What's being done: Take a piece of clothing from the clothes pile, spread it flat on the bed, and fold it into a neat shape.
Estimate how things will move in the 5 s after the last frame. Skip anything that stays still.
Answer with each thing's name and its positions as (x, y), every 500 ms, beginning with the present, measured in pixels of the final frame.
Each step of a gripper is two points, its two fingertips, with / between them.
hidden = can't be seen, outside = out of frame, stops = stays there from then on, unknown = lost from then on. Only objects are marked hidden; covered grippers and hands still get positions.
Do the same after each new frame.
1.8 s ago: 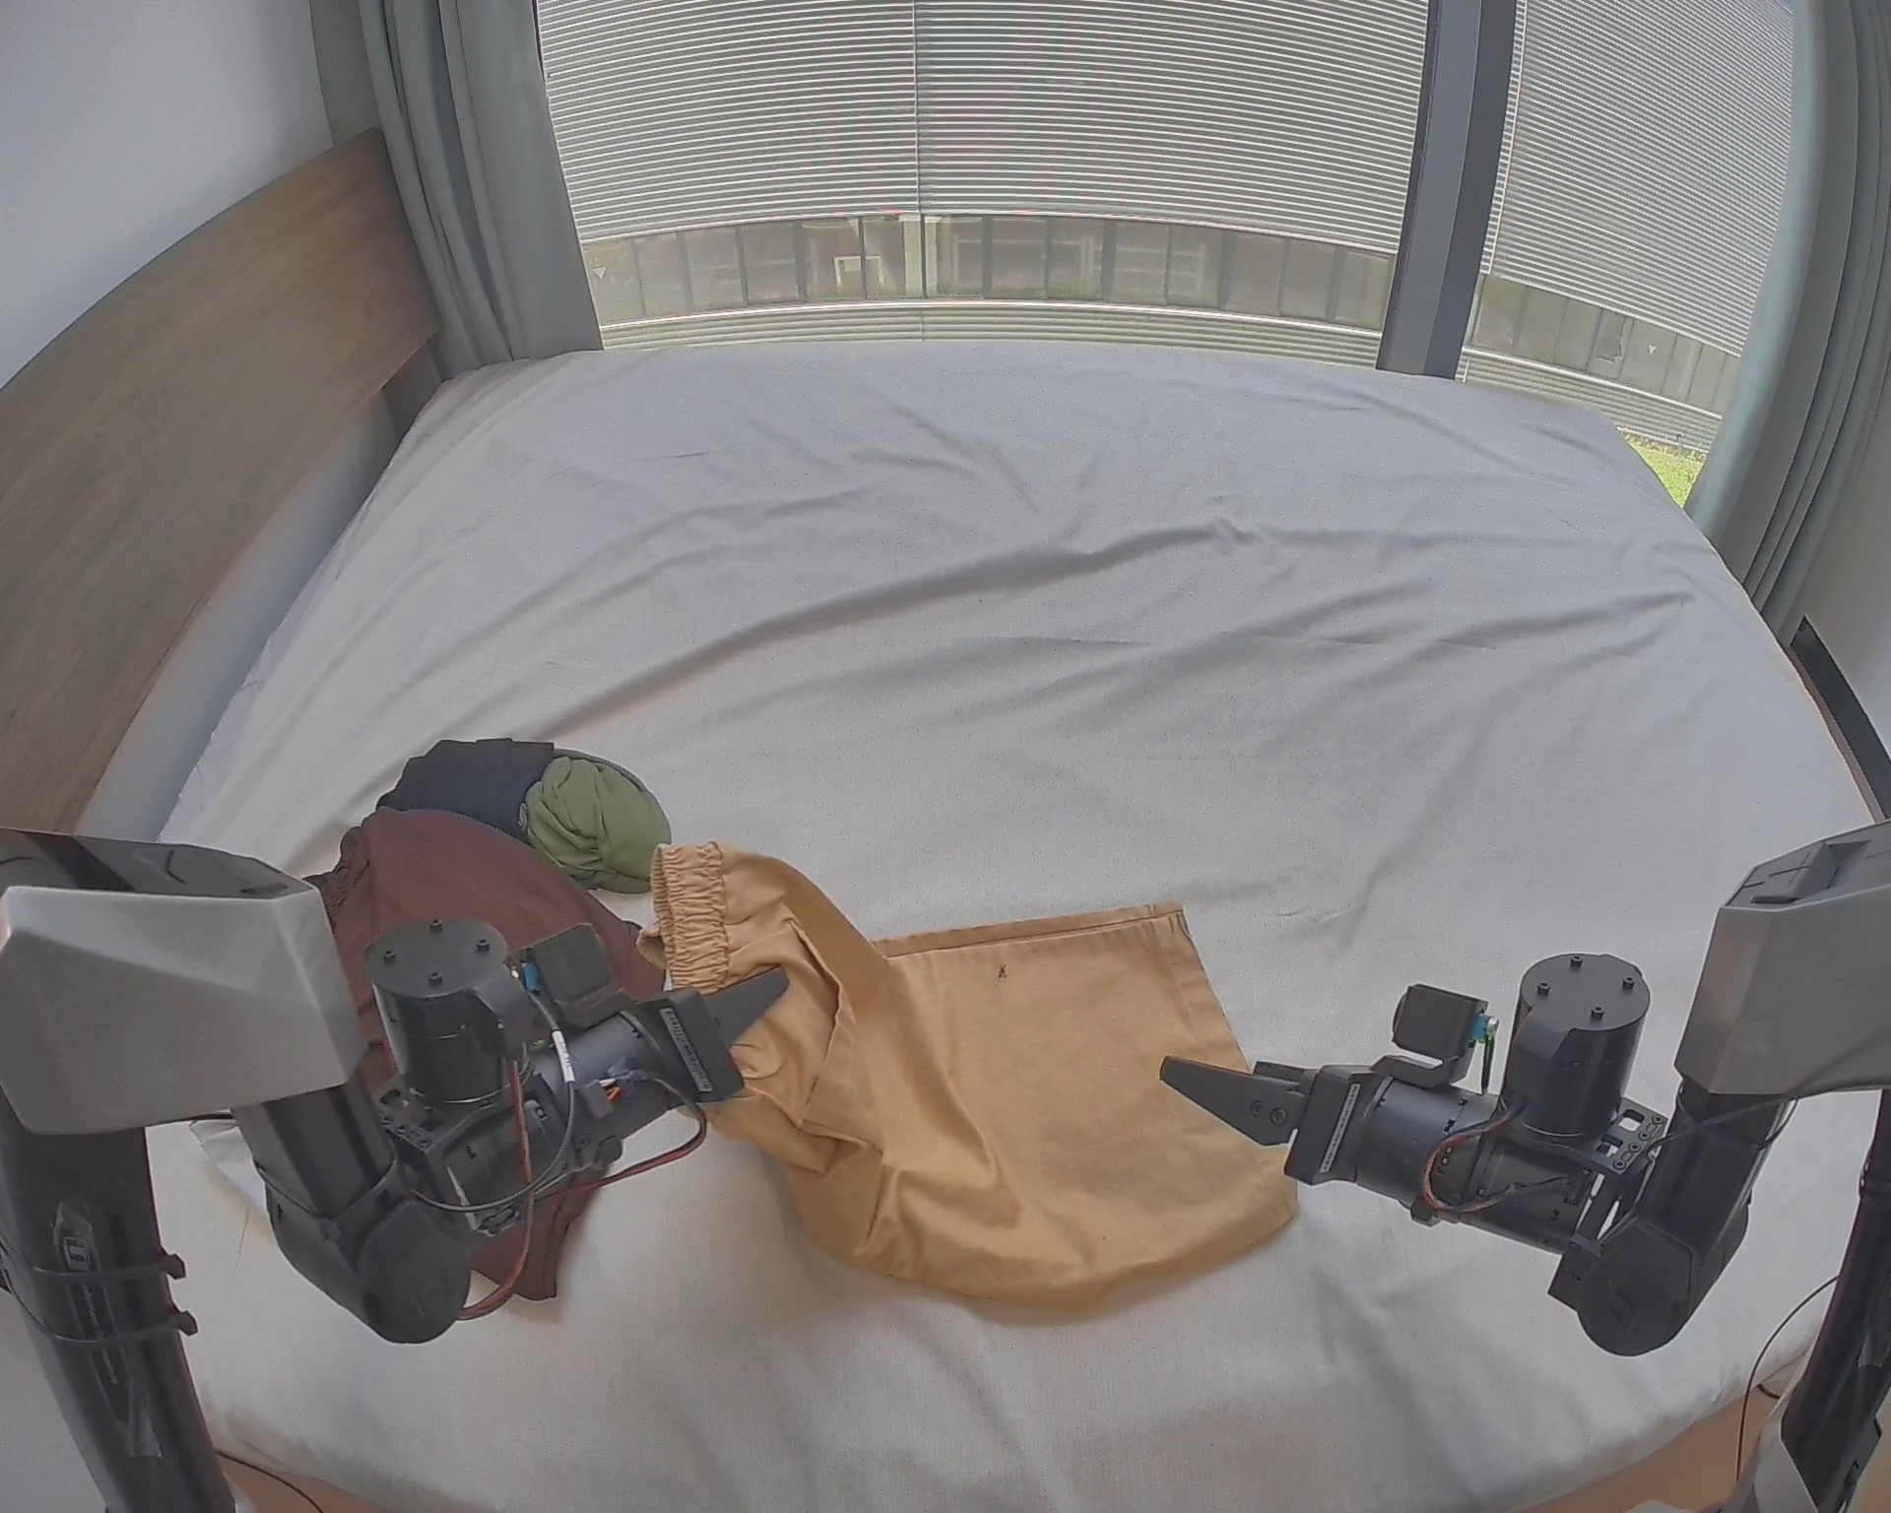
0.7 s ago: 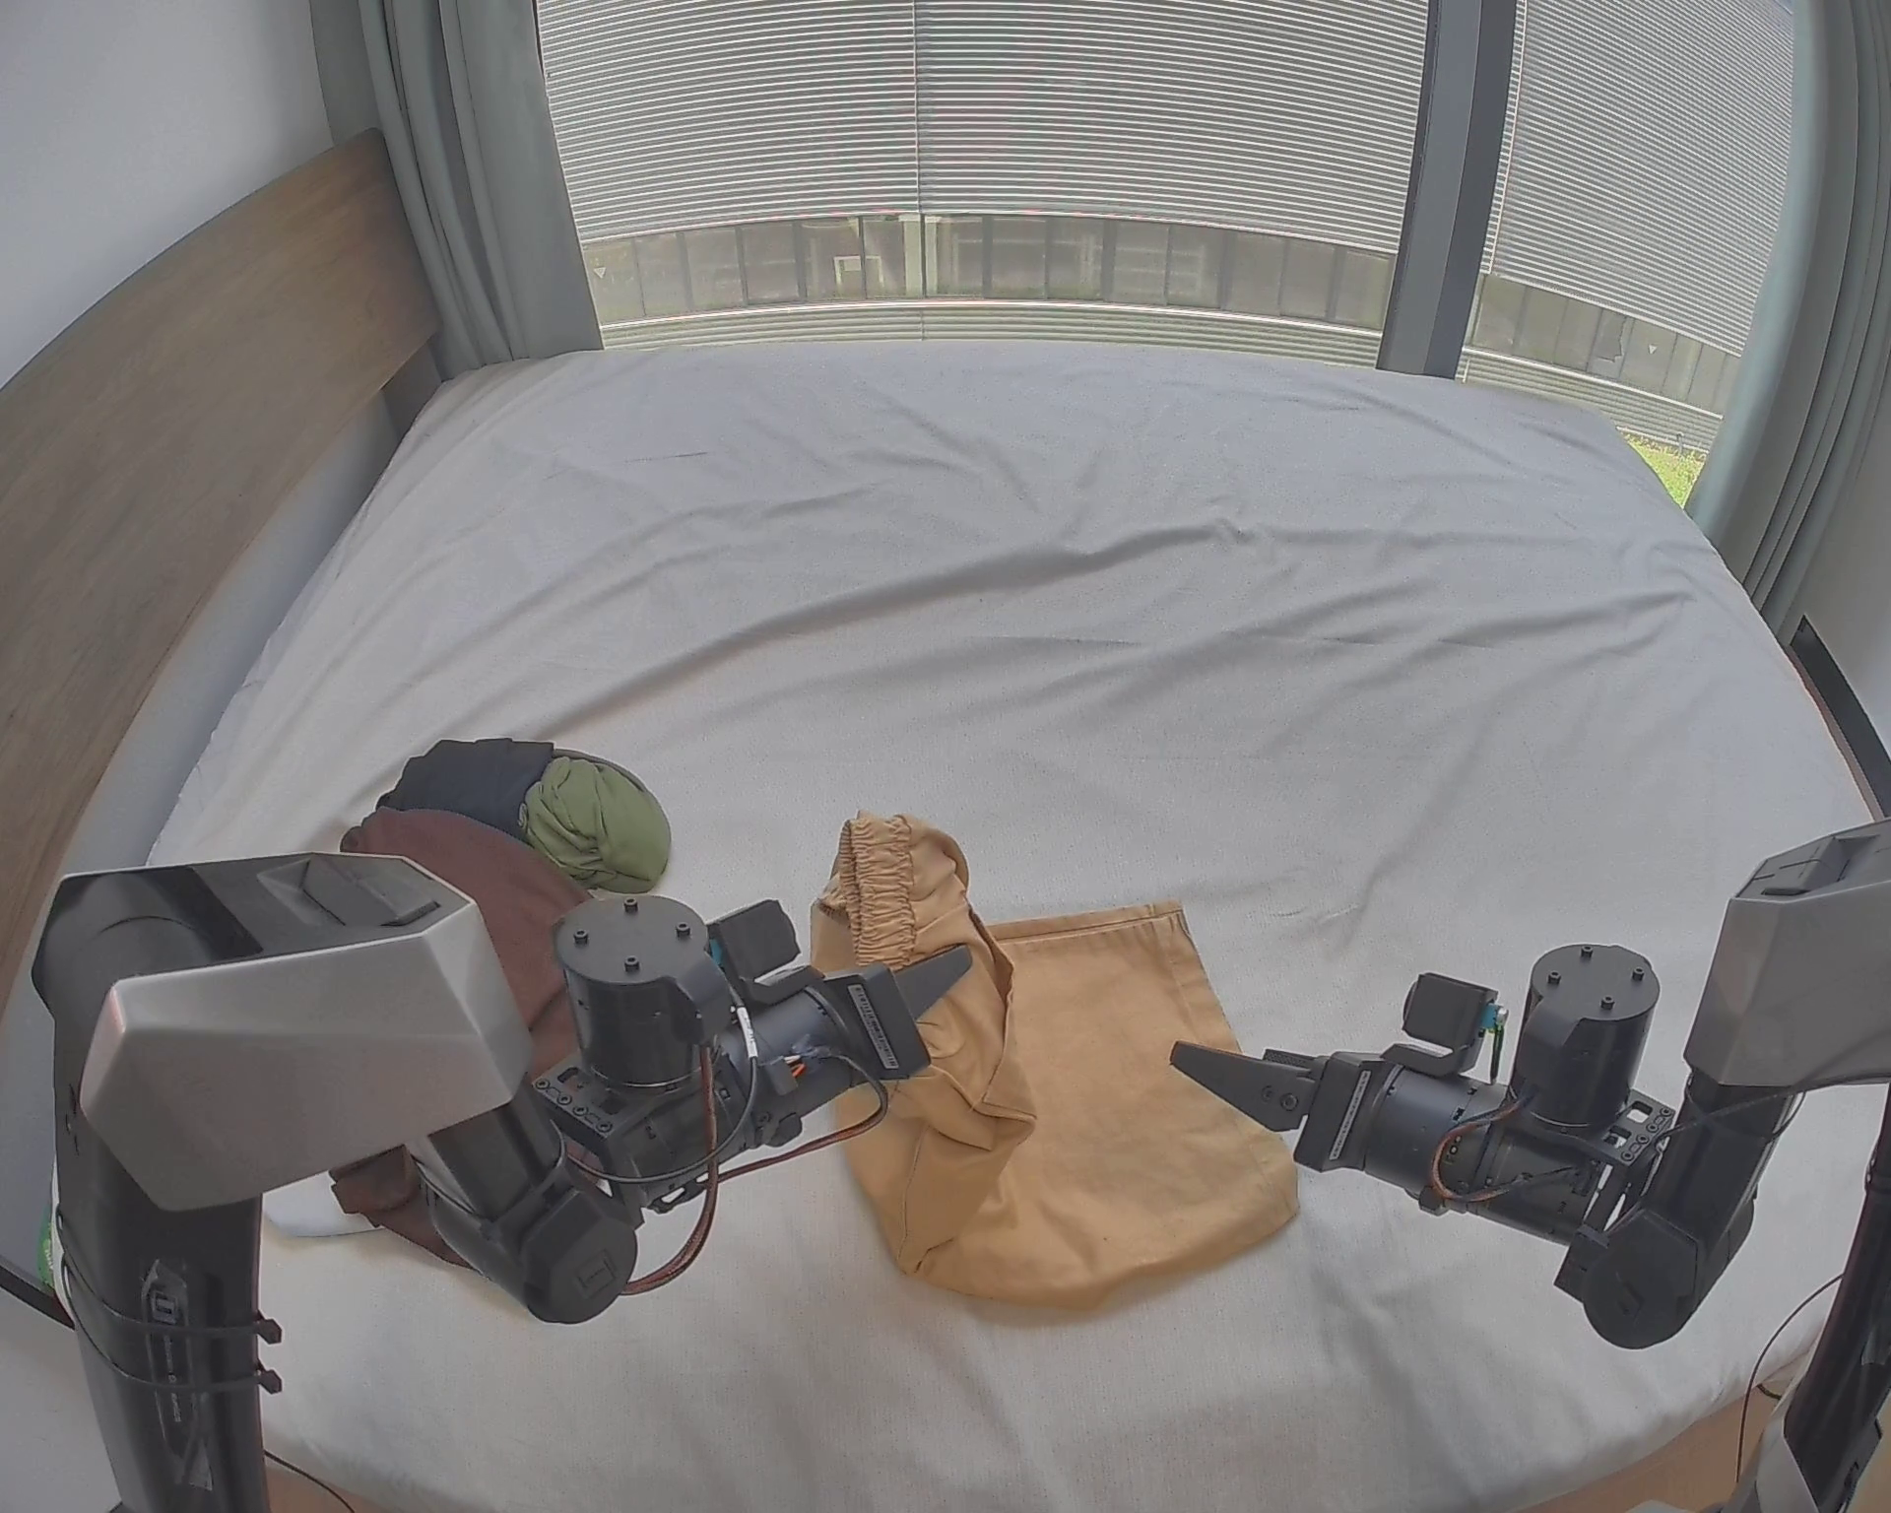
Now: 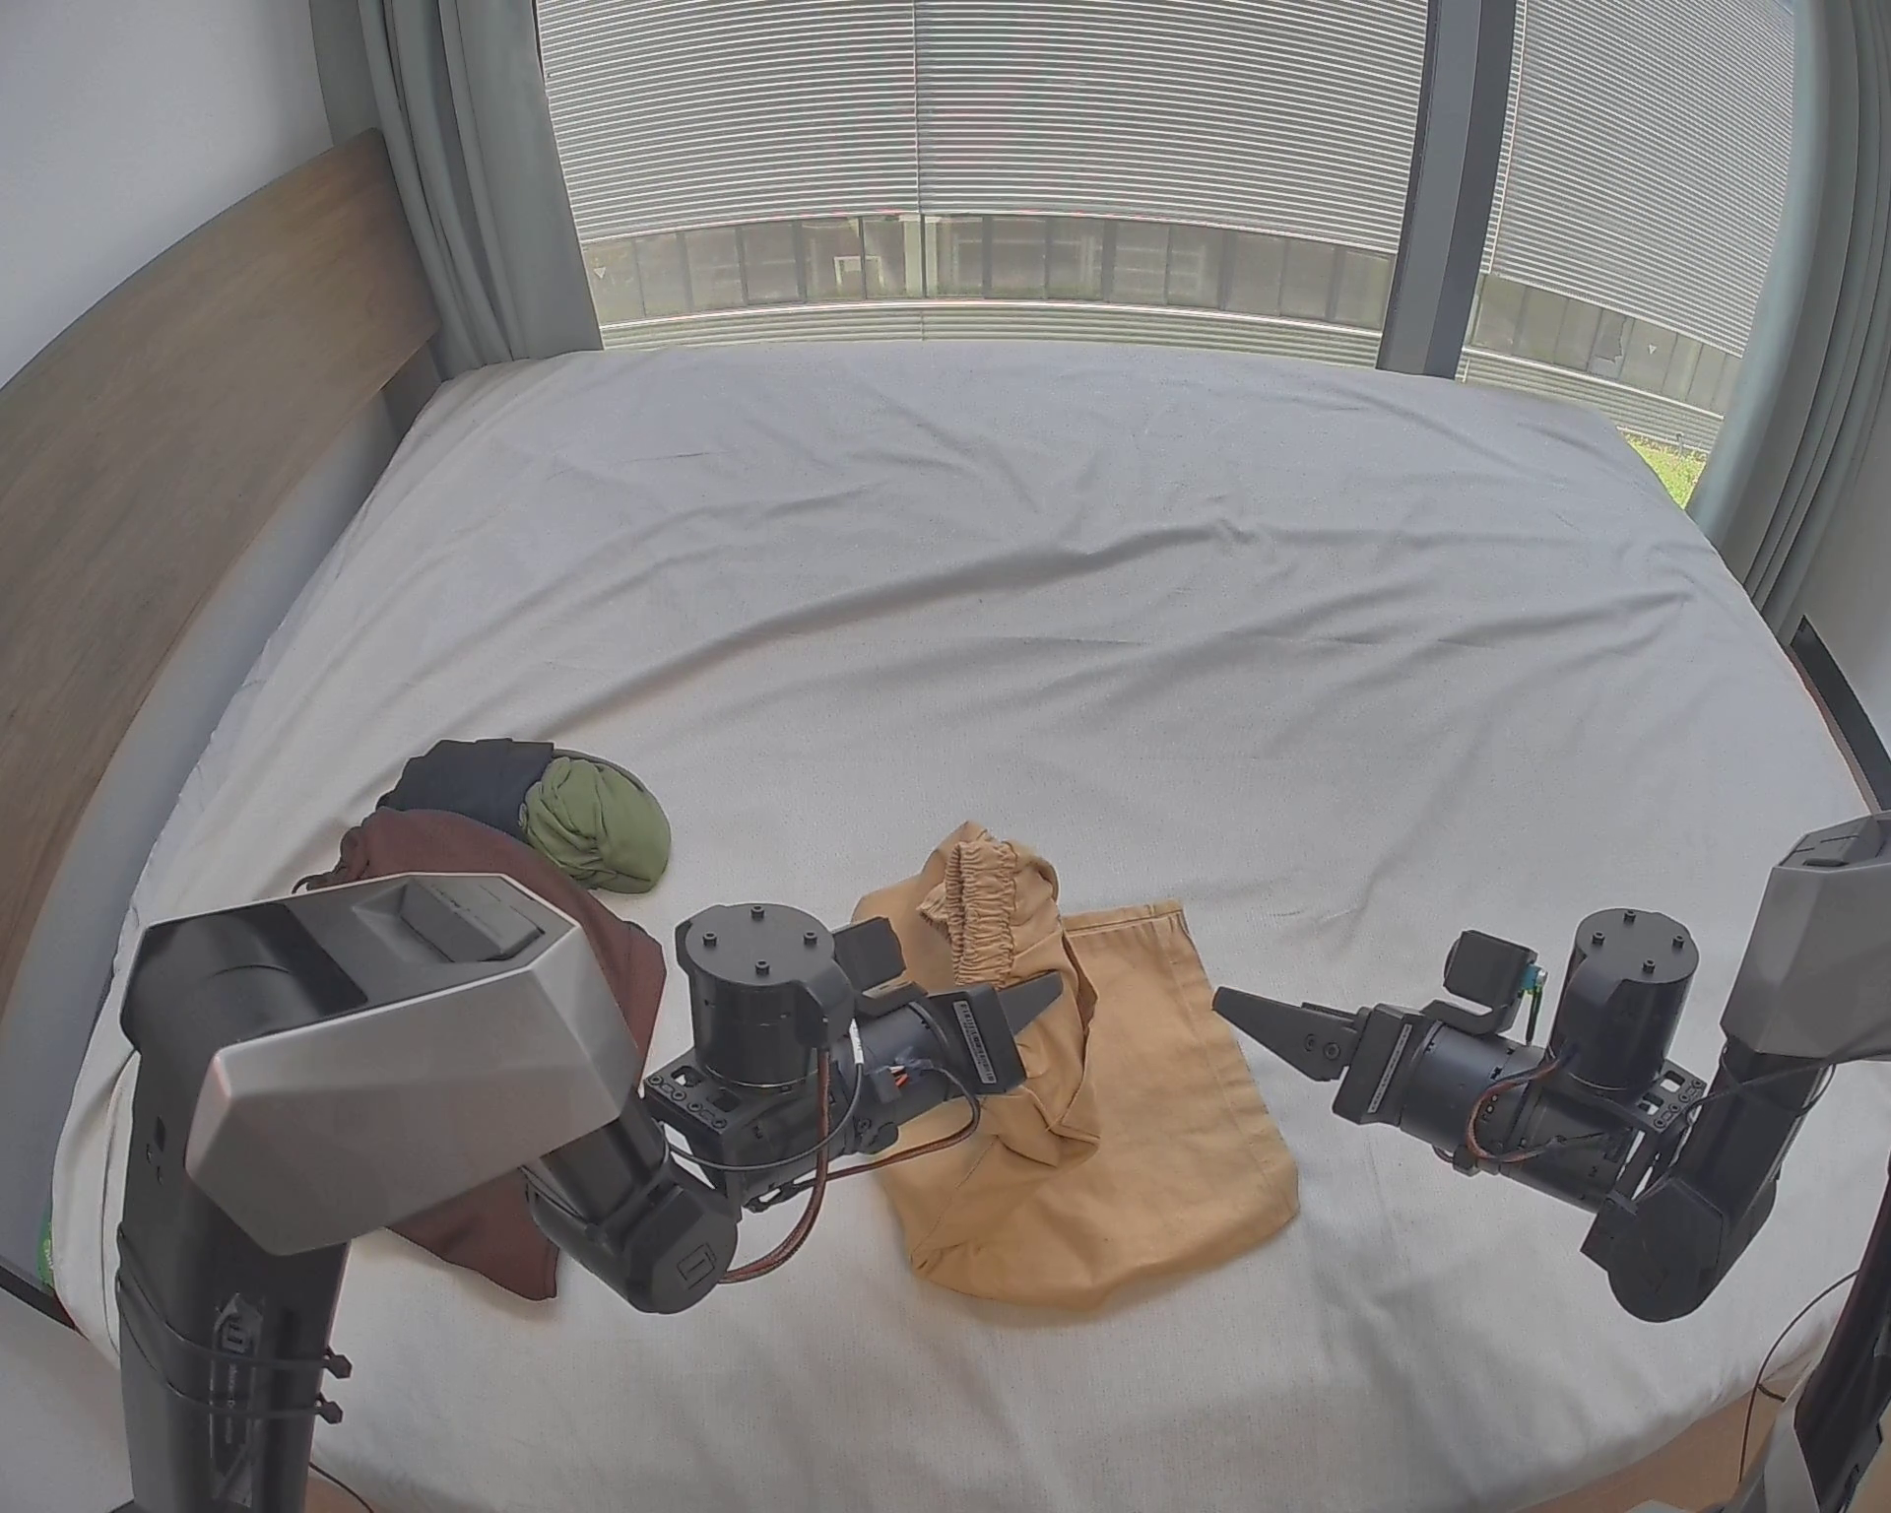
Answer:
robot's left gripper: (1037, 978)/(1051, 976) (1066, 995)/(1080, 994) (1032, 993)/(1137, 978) (1003, 1003)/(1120, 986) (876, 1020)/(996, 1014) (693, 1008)/(800, 1011) (660, 988)/(765, 987) (662, 997)/(767, 998) (666, 1010)/(771, 1010) (668, 1018)/(773, 1018) (672, 1027)/(777, 1028)
robot's right gripper: (1224, 989)/(1307, 1003) (1230, 980)/(1312, 994) (1231, 977)/(1312, 992) (1232, 980)/(1314, 995) (1254, 1010)/(1337, 1029) (1248, 1076)/(1333, 1091) (1201, 1097)/(1287, 1119) (1227, 1103)/(1237, 1106) (1239, 1134)/(1251, 1135) (1226, 1155)/(1261, 1158) (1222, 1126)/(1316, 1136)

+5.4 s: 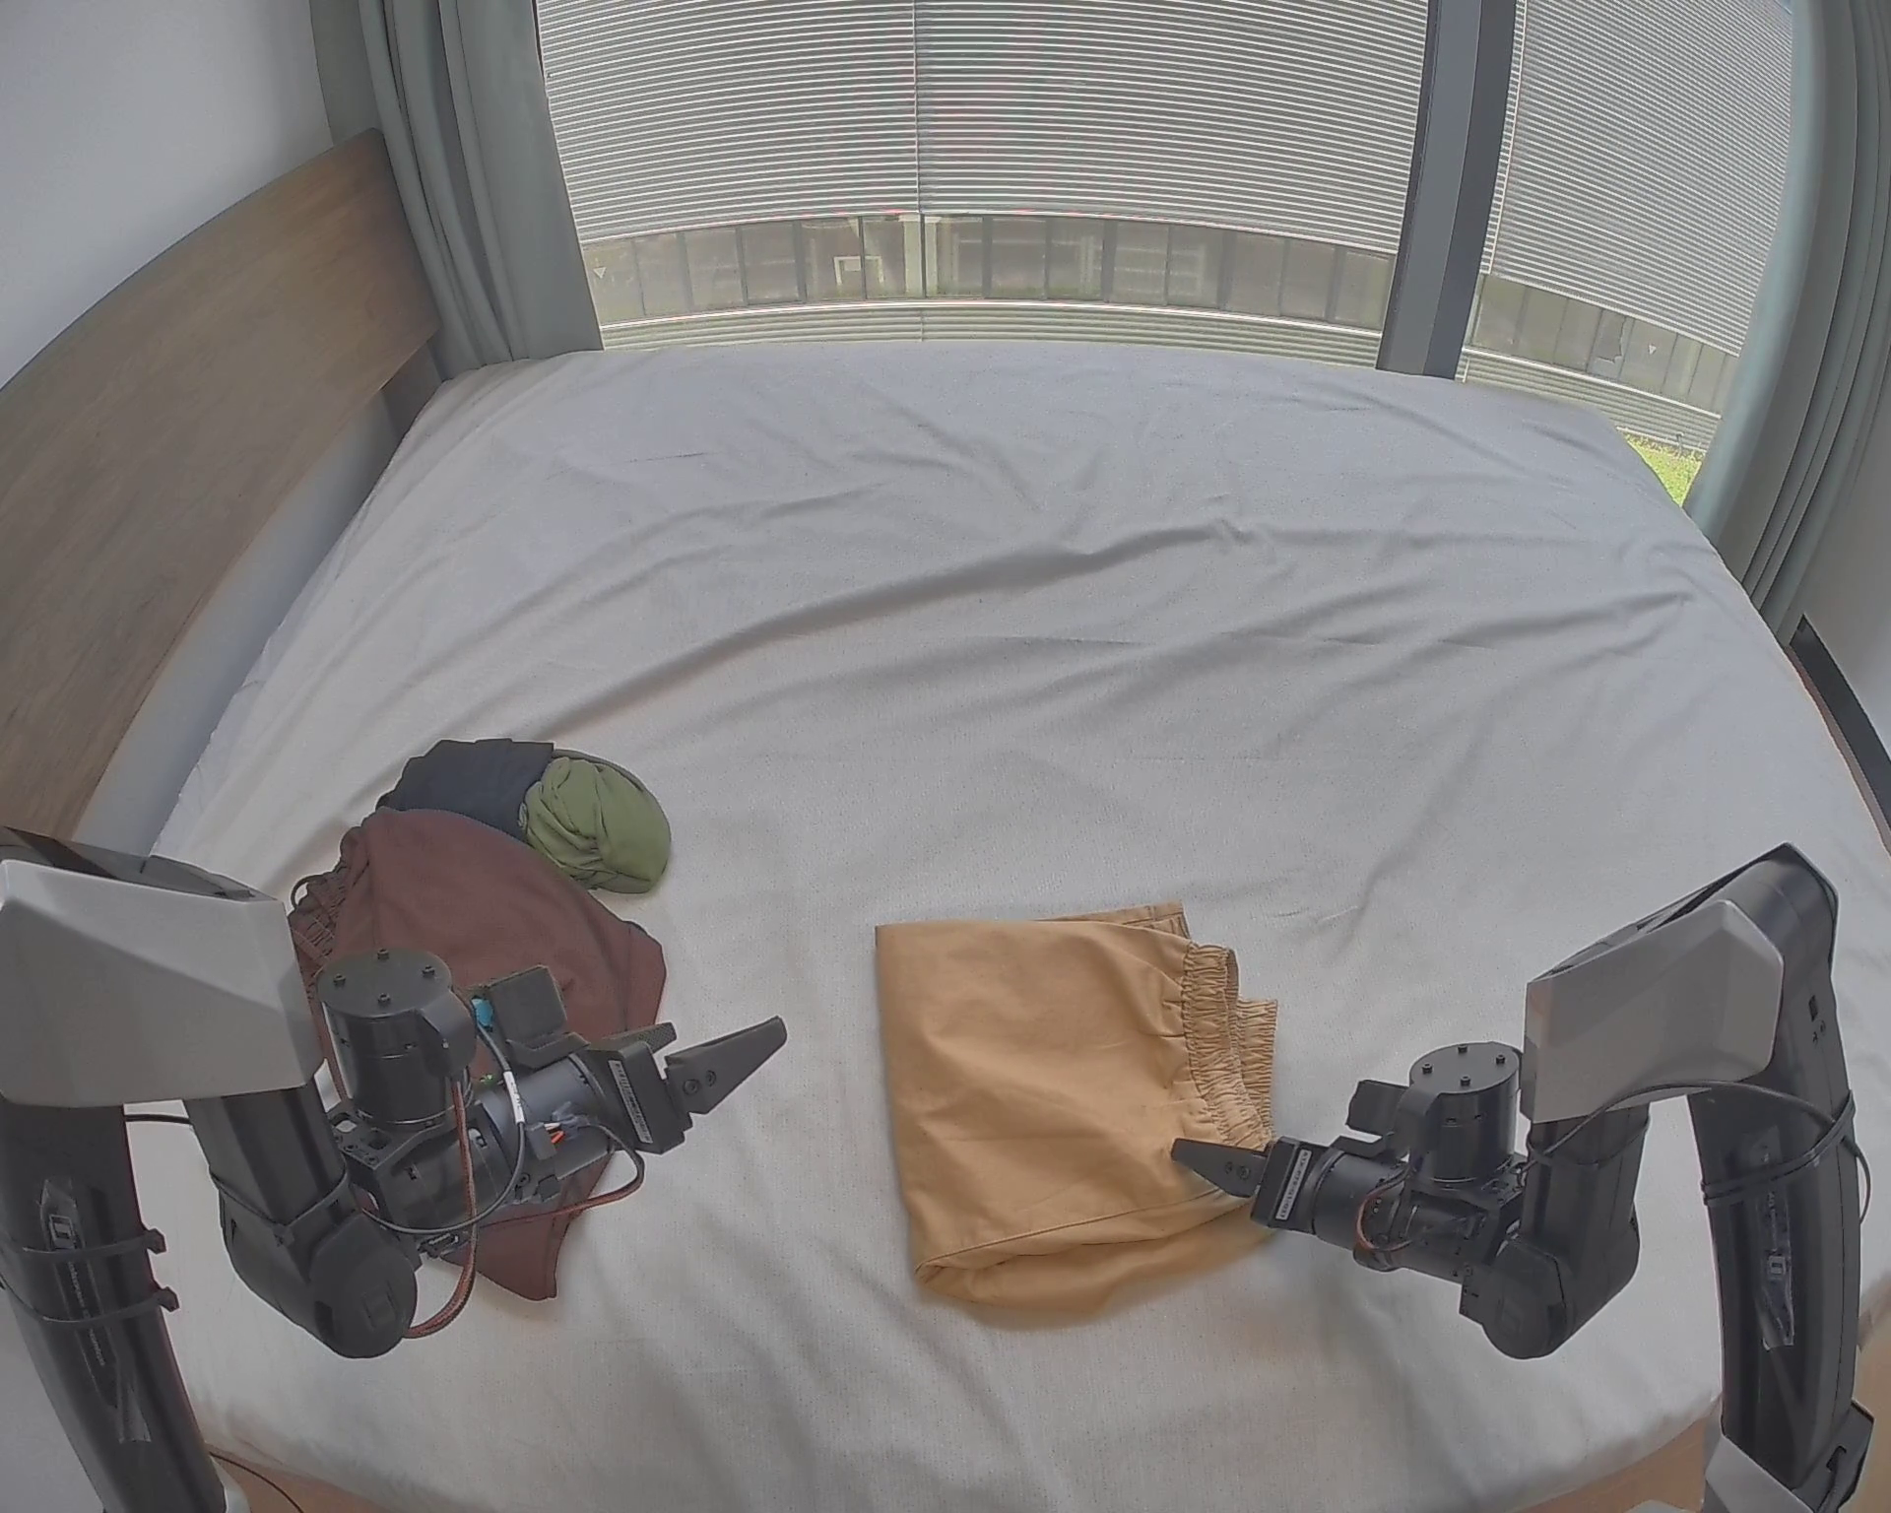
tan shorts: (1075, 1111) (1075, 1111) (1071, 1105) (1070, 1102) (1070, 1102) (1065, 1085) (1060, 1068) (1058, 994) (1051, 874) (1034, 782) (1021, 737)
robot's left gripper: (670, 1026)/(776, 1027) (669, 1023)/(774, 1023) (669, 1024)/(774, 1024) (668, 1025)/(773, 1025) (660, 1020)/(764, 1018) (650, 1011)/(761, 1029) (625, 1009)/(739, 1038) stops
robot's right gripper: (1183, 1139)/(1274, 1158) (1119, 1145)/(1207, 1169) (1149, 1146)/(1178, 1154) (1157, 1152)/(1168, 1155) (1157, 1148)/(1168, 1151) (1155, 1137)/(1166, 1141) (1137, 1101)/(1148, 1104) (1124, 933)/(1133, 936) (1108, 781)/(1117, 786) (1091, 676)/(1100, 683) (1079, 665)/(1087, 672)

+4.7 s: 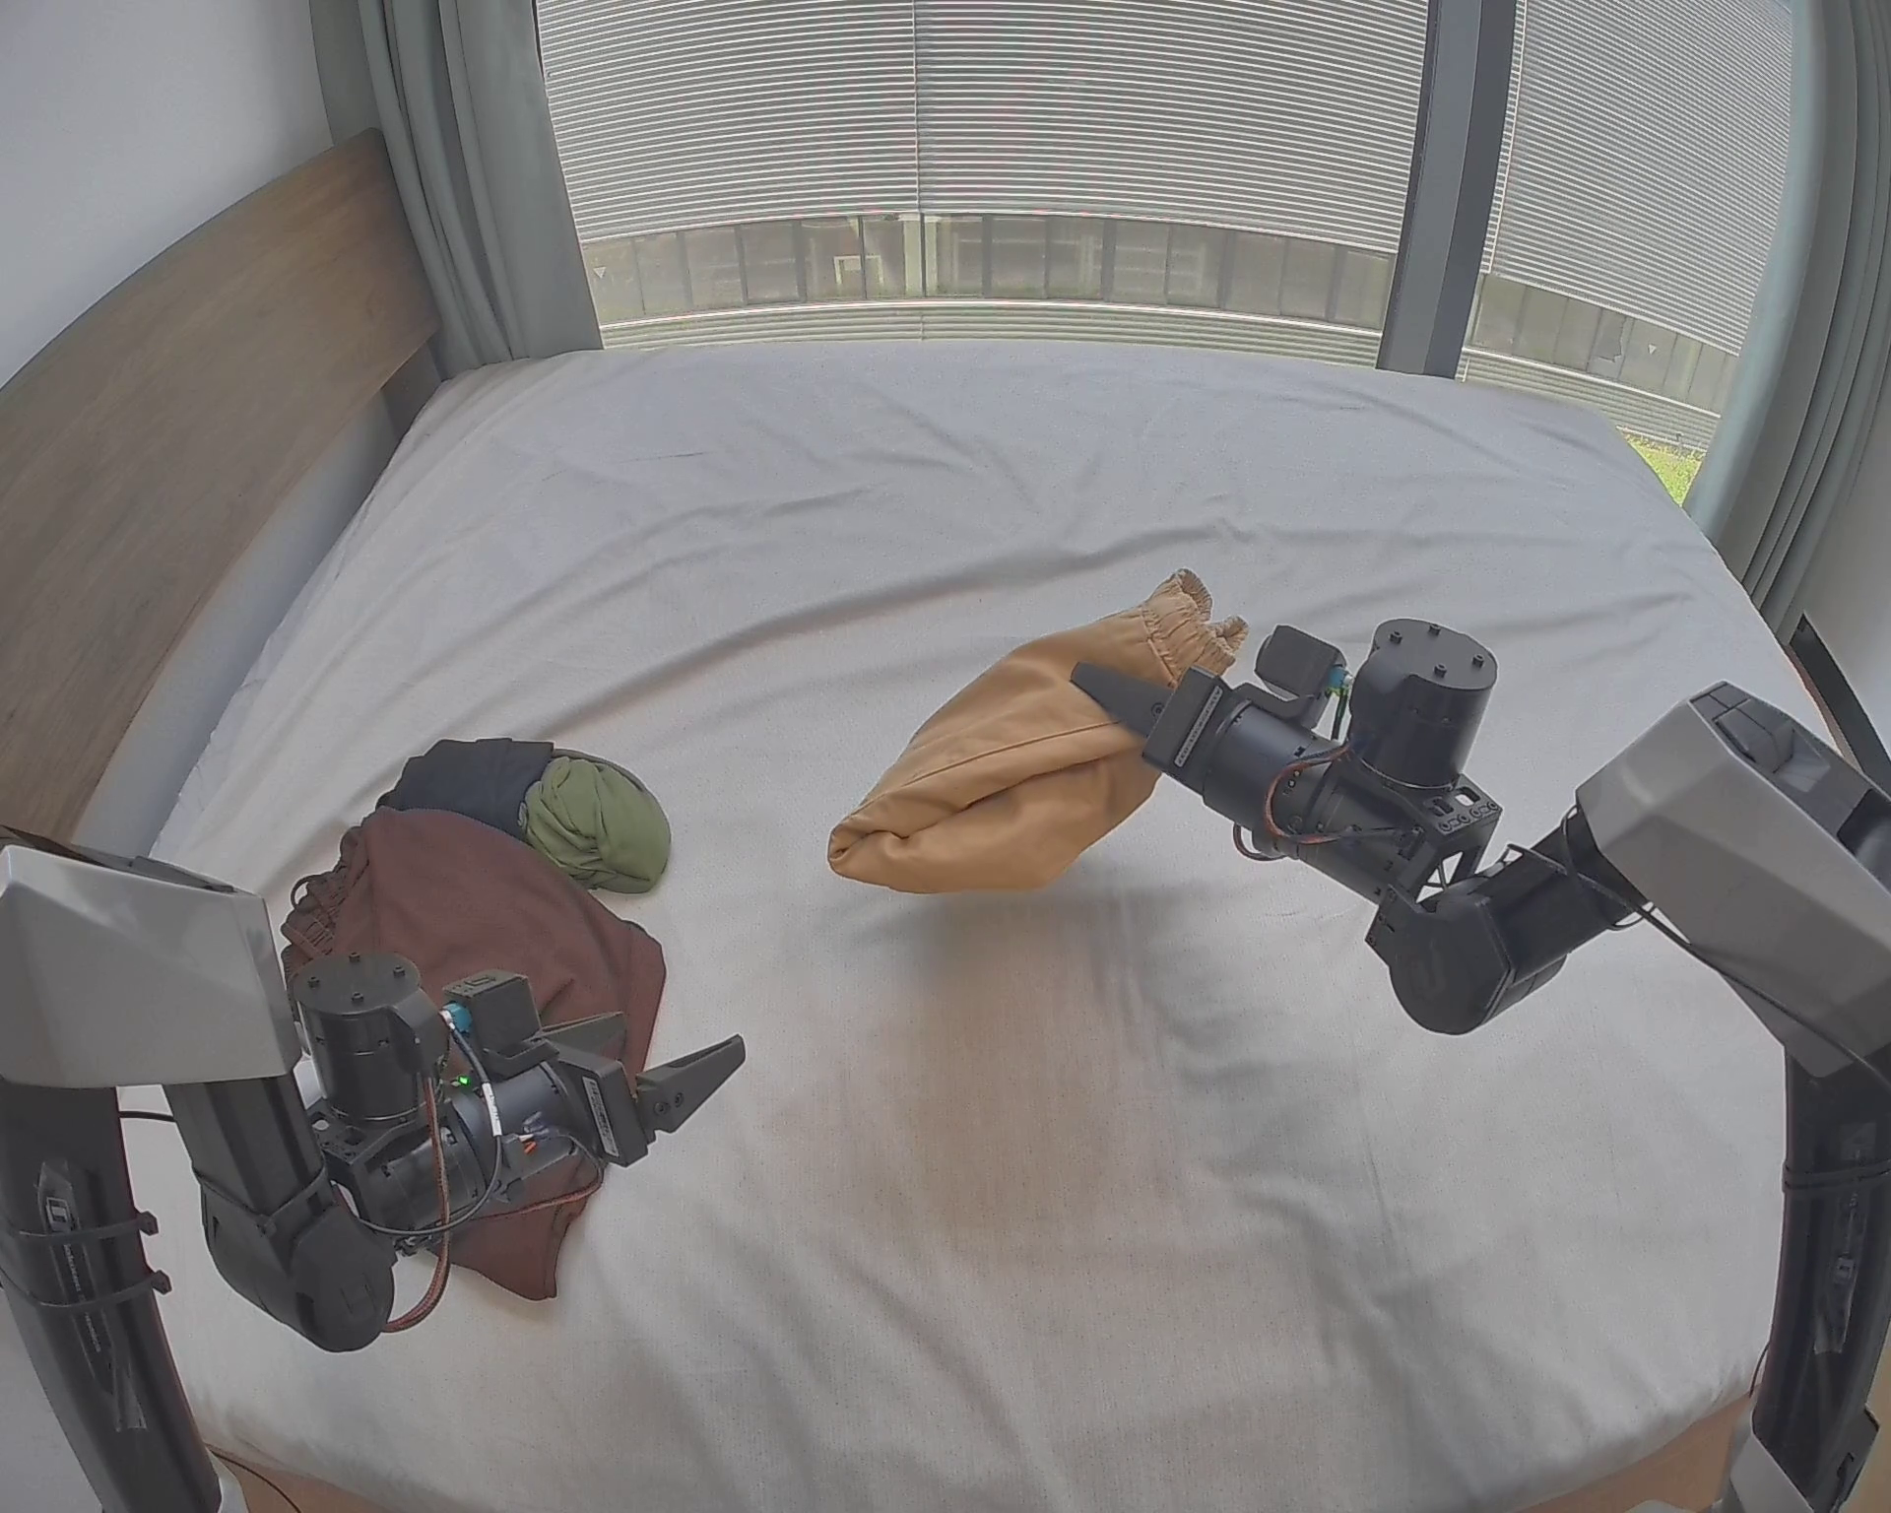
tan shorts: (1025, 753) (1018, 726) (1007, 655) (1025, 730) (1040, 804) (1048, 826) (1051, 830) stops
robot's right gripper: (1083, 664)/(1091, 670) (1074, 650)/(1083, 656) (1061, 562)/(1069, 569) (1083, 687)/(1091, 693) (1103, 807)/(1112, 812) (1107, 837)/(1116, 842) (1116, 851)/(1125, 856) (1144, 832)/(1215, 871) (1198, 702)/(1266, 745) (1109, 757)/(1183, 793) (1115, 814)/(1192, 845)

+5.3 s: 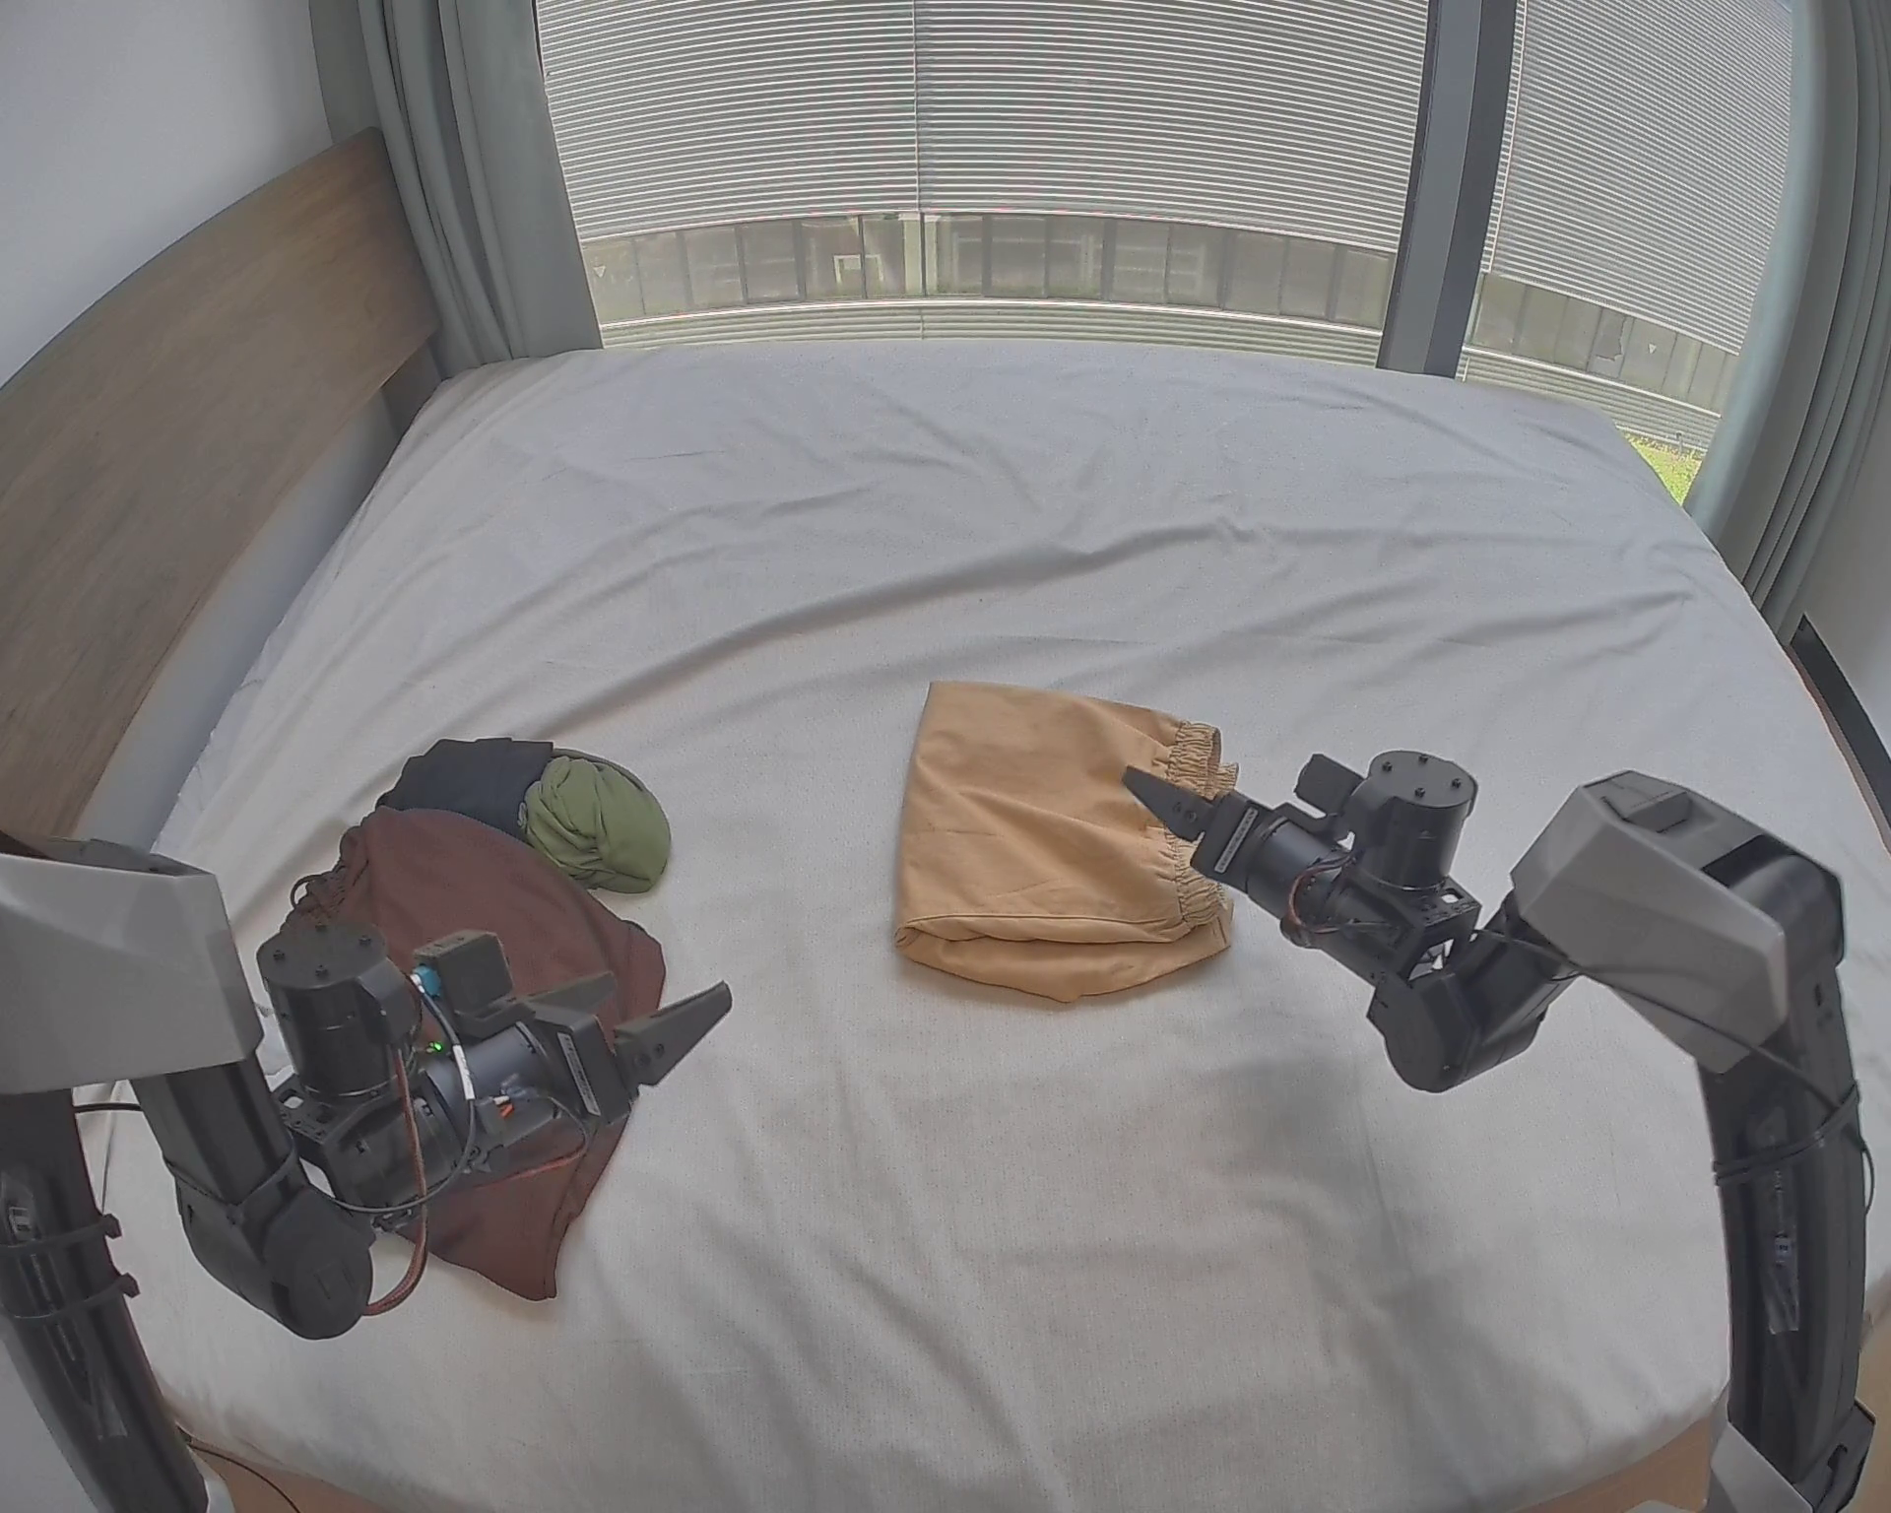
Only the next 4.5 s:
robot's left gripper: (612, 980)/(722, 996) (570, 838)/(679, 857) (383, 838)/(489, 907) (295, 939)/(397, 1029) (238, 1191)/(333, 1376) (184, 1302)/(327, 1466) (87, 1266)/(226, 1349) stops
robot's right gripper: (1133, 769)/(1212, 804) (1283, 751)/(1371, 774) (1605, 818)/(1663, 807) (1790, 992)/(1825, 952) (1792, 1234)/(1848, 1155) (1819, 1221)/outside (1833, 1211)/outside (1817, 1227)/outside (1784, 1261)/(1883, 1200) (1792, 1252)/(1888, 1191)

